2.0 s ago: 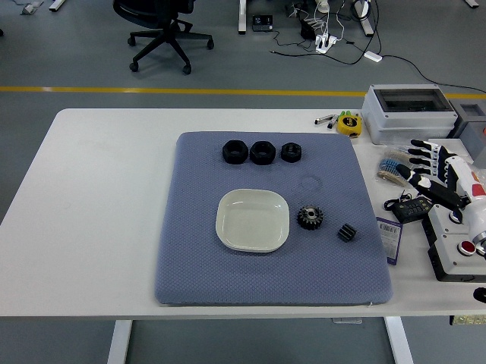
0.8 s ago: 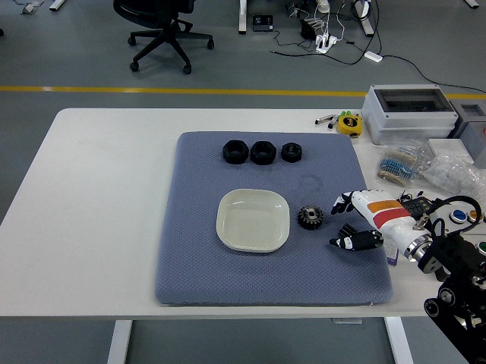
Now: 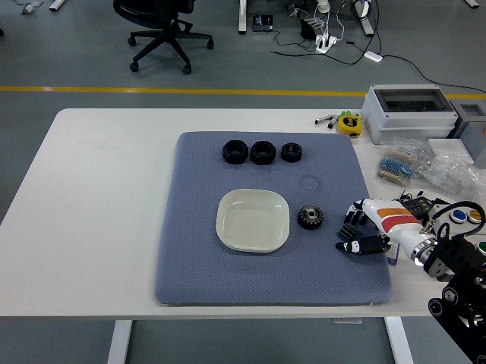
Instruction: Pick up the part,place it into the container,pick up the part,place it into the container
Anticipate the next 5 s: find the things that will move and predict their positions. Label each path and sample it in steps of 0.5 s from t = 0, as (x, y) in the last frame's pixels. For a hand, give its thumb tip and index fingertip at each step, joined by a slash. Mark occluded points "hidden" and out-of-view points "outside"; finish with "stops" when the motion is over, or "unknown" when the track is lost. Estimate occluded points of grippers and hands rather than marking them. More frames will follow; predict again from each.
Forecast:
small black gear: (347, 233) (349, 231) (352, 229) (352, 231) (351, 229) (348, 215) (300, 188) (243, 204) (257, 246) stops
white and black robot hand: (336, 246)/(345, 223) (336, 246)/(350, 221) (338, 242)/(353, 219) (339, 237)/(354, 221) (338, 234)/(354, 220) (333, 219)/(351, 206) (286, 195)/(302, 179) (231, 215)/(243, 195) (238, 227)/(233, 179) (289, 199)/(294, 152) (302, 229)/(300, 190)

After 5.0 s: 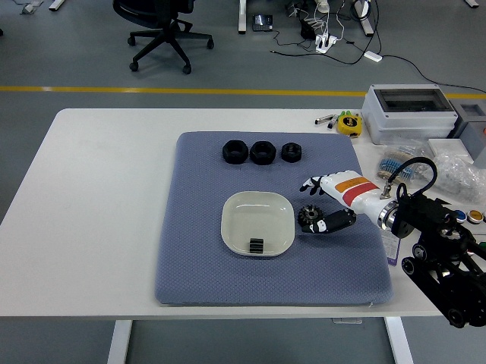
small black gear: (257, 246) (257, 246) (257, 246) (257, 246) (257, 246) (257, 246) (256, 244) (251, 237) (248, 234) stops
large dark metal gear: (310, 218) (310, 218) (311, 218) (310, 216) (313, 190) (275, 184) (247, 200) (237, 218) stops
white and black robot hand: (302, 229)/(300, 190) (298, 234)/(299, 202) (303, 234)/(310, 206) (303, 226)/(310, 205) (304, 201)/(314, 177) (267, 198)/(275, 170) (243, 213)/(247, 181) (248, 215)/(251, 172) (281, 183)/(290, 143) (332, 143)/(333, 132) (389, 124)/(379, 133)

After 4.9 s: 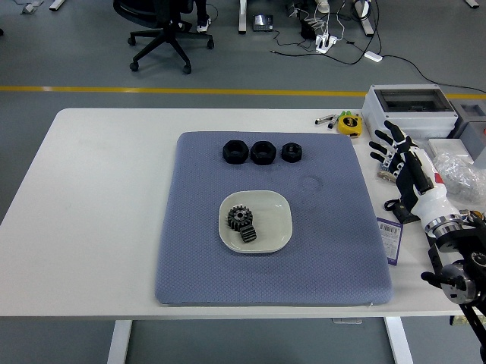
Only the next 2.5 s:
white and black robot hand: (386, 123)/(376, 132) (401, 126)/(392, 135) (421, 132)/(408, 138) (444, 138)/(425, 138) (454, 149)/(438, 140) (453, 168)/(442, 143)

